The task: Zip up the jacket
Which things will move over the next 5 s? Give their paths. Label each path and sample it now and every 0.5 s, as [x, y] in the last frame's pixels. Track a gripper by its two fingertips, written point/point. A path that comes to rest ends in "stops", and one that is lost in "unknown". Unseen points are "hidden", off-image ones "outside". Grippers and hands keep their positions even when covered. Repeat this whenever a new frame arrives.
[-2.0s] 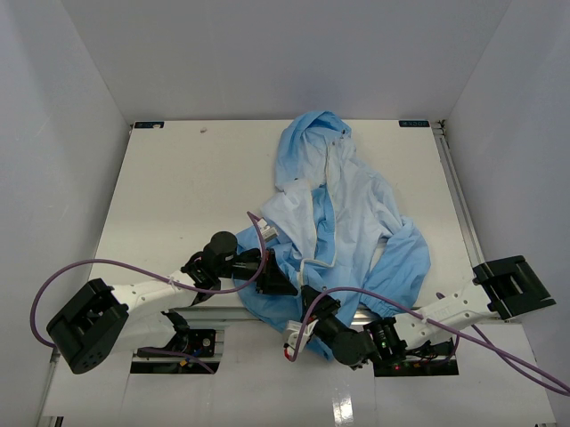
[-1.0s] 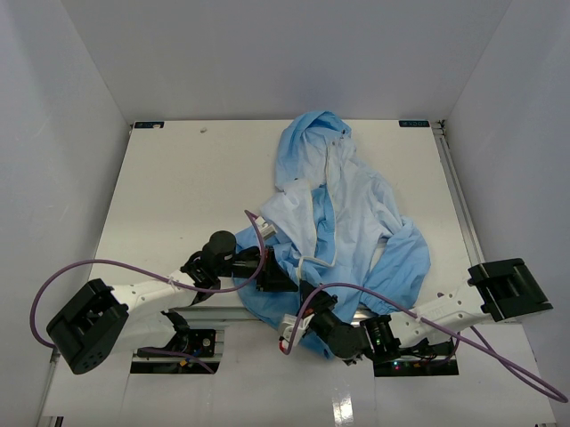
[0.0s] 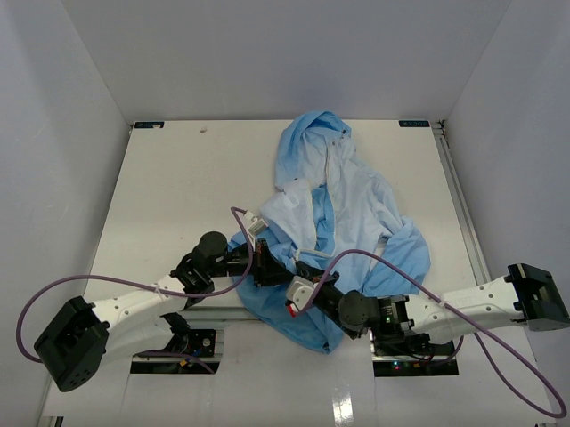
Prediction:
robot's left gripper: [296, 279]/[296, 279] [289, 277]/[295, 284] [283, 266]/[292, 272] [286, 266]/[286, 267] [288, 268]/[288, 268] [288, 268]/[288, 269] [285, 269]/[286, 270] [279, 264]/[280, 265] [269, 271]/[270, 271] [262, 275]/[271, 283] [259, 277]/[268, 285]
robot's right gripper: [297, 261]/[297, 261] [293, 255]/[293, 255] [285, 258]/[285, 258] [289, 261]/[289, 261] [289, 267]/[292, 263] [287, 264]/[289, 261] [289, 260]/[289, 260] [286, 246]/[287, 246] [277, 251]/[277, 251] [285, 271]/[285, 271] [277, 271]/[277, 271]

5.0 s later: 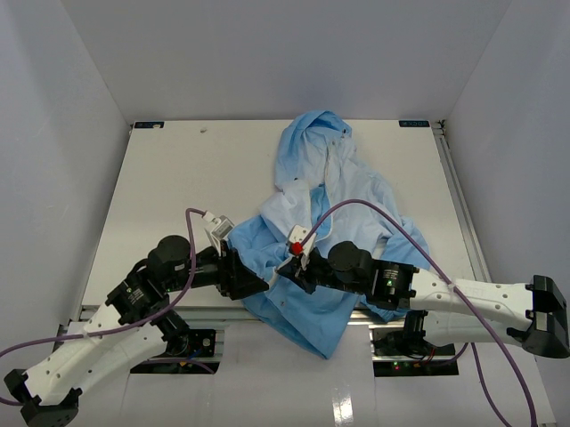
light blue hooded jacket: [327, 233] [326, 232] [325, 231] [324, 231] [322, 233] [314, 236] [314, 235] [314, 234] [314, 232] [314, 235] [317, 226]
robot's left gripper: [260, 277]/[269, 285] [249, 276]/[261, 281] [257, 281]/[263, 280] [258, 270]/[265, 267] [257, 268]/[257, 268] [244, 269]/[244, 269] [249, 263]/[249, 263] [255, 242]/[255, 242] [250, 237]/[250, 237] [251, 265]/[251, 265] [250, 276]/[250, 276]
robot's right gripper: [278, 272]/[278, 272] [274, 262]/[274, 262] [270, 254]/[270, 254] [267, 254]/[267, 254] [271, 258]/[271, 258] [284, 250]/[284, 250] [269, 275]/[281, 248] [256, 301]/[269, 269] [283, 246]/[284, 245] [284, 280]/[284, 279] [291, 275]/[308, 260]

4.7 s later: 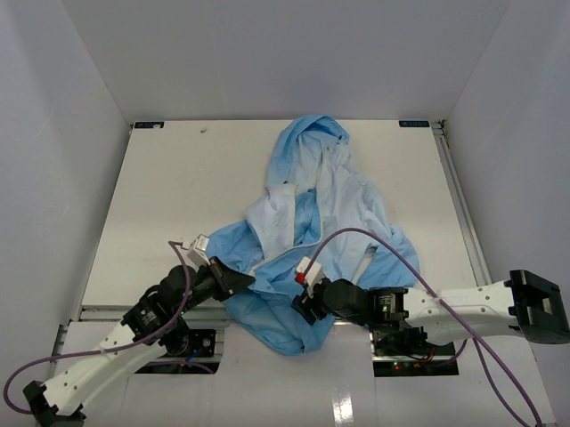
light blue hooded jacket: [314, 238] [319, 220] [323, 204] [321, 209] stops
robot's left gripper: [253, 277]/[253, 277] [247, 254]/[247, 254] [261, 187]/[261, 187] [242, 244]/[242, 244] [242, 255]/[242, 255] [241, 247]/[241, 247] [244, 245]/[244, 245] [248, 239]/[248, 239] [244, 245]/[250, 244] [242, 243]/[249, 241] [249, 240]/[249, 240]
robot's right gripper: [291, 305]/[302, 287] [299, 246]/[313, 240] [306, 215]/[314, 214] [294, 172]/[314, 170] [293, 192]/[302, 191] [308, 148]/[308, 148] [331, 116]/[331, 116] [314, 137]/[326, 136] [283, 210]/[289, 203] [254, 254]/[258, 247] [253, 268]/[257, 259]

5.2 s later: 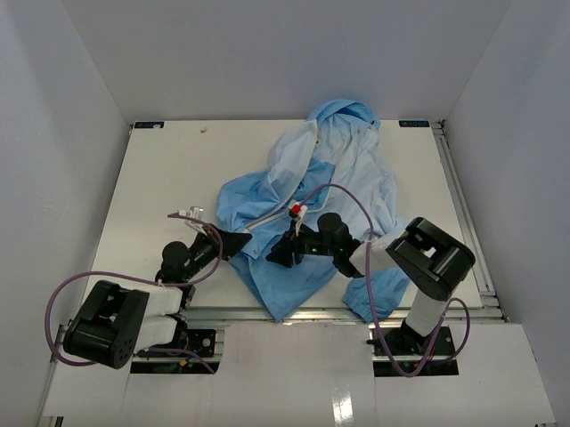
robot's left gripper: [250, 234]/[251, 234] [250, 229]/[251, 229] [251, 236]/[256, 236] [229, 244]/[237, 238] [231, 251]/[231, 251] stops
robot's right gripper: [265, 257]/[270, 249] [275, 232]/[277, 226] [273, 246]/[274, 244] [256, 227]/[259, 222] [243, 238]/[246, 234] [238, 241]/[241, 236] [236, 244]/[239, 239] [237, 248]/[239, 243] stops

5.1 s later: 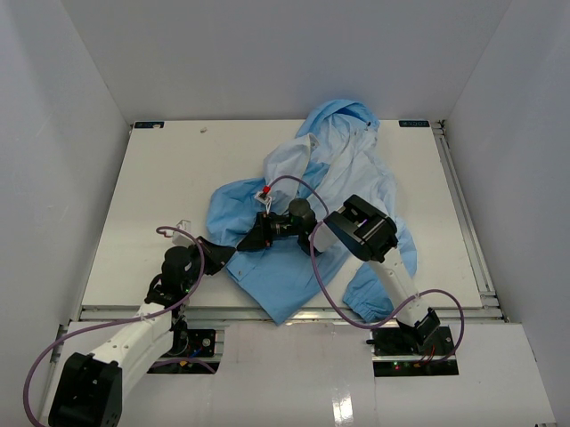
robot's right gripper: [236, 248]/[237, 247] [244, 247]/[244, 247] [251, 236]/[251, 236] [245, 239]/[247, 237] [242, 239]/[243, 238] [241, 240]/[243, 238] [240, 242]/[242, 241] [238, 244]/[239, 243] [238, 245]/[238, 244] [238, 244]/[238, 244] [242, 244]/[242, 244]

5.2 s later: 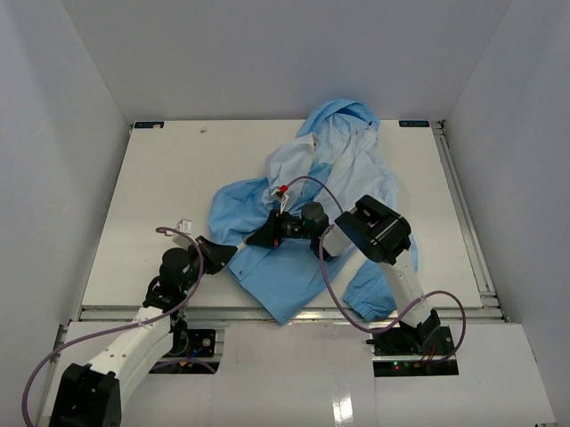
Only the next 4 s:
light blue hooded jacket: [317, 212] [318, 212] [318, 212] [319, 212] [315, 209] [305, 206] [301, 202] [301, 196] [303, 195]
robot's left gripper: [234, 247]/[235, 247] [233, 247]/[234, 247] [233, 248]/[234, 248] [228, 245]/[229, 244] [216, 215]/[217, 214] [198, 210]/[199, 210] [190, 192]/[191, 192] [190, 182]/[191, 180] [177, 164]/[193, 153]
robot's right gripper: [247, 240]/[247, 240] [258, 228]/[258, 228] [278, 212]/[278, 212] [308, 175]/[308, 175] [348, 133]/[348, 133] [354, 133]/[354, 133] [375, 126]/[376, 126] [379, 123]/[380, 124] [385, 114]/[407, 123]

